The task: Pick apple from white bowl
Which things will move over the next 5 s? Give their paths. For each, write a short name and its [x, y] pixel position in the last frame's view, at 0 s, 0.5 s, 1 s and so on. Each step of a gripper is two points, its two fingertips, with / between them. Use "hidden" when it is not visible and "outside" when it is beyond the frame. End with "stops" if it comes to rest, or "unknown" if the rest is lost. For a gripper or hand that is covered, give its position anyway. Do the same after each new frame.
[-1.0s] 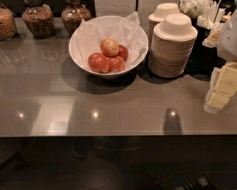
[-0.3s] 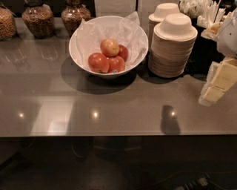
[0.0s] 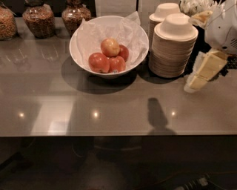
robot gripper: [188, 90]/[189, 20] [169, 72]/[169, 5] [153, 59]/[152, 0] [149, 58]/[144, 0] [142, 57]/[131, 0] [133, 55]/[112, 0] [131, 55]/[103, 0] [130, 54]/[99, 1] [128, 53]/[89, 3] [129, 51]/[86, 9] [130, 52]/[87, 15]

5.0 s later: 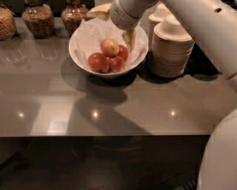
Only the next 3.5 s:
red-yellow apple: [110, 47] [110, 47] [110, 47] [109, 48] [109, 48] [109, 48] [108, 46] [112, 42]
robot gripper: [130, 52]/[87, 15] [131, 54]/[89, 21] [131, 56]/[90, 27] [126, 56]/[93, 33] [122, 56]/[96, 38] [119, 55]/[98, 42] [118, 54]/[97, 40] [121, 52]/[102, 35]

